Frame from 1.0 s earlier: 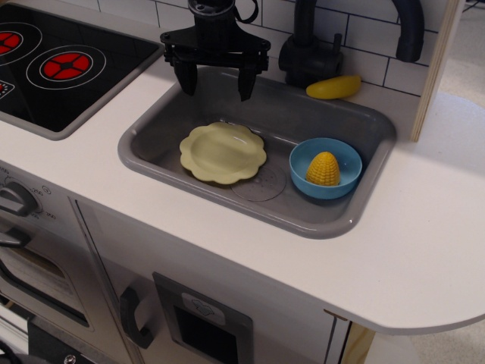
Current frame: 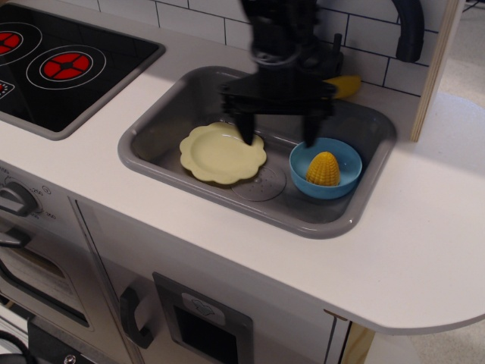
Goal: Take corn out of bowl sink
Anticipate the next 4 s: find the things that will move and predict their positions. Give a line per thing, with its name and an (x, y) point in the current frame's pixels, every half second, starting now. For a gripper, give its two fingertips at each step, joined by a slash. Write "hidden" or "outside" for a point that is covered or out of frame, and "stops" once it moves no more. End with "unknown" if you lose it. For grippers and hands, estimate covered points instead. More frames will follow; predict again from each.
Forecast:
yellow toy corn: (323, 170) (323, 170) (323, 170) (322, 169) (340, 157) (305, 141) (266, 158) (258, 179) (260, 195)
black robot gripper: (249, 145)/(309, 146) (269, 151)/(327, 150) (289, 164)/(343, 165) (305, 168)/(340, 168) (325, 155)/(359, 152) (286, 138)/(323, 135) (246, 156)/(281, 154) (237, 176)/(274, 175) (233, 190)/(277, 188)

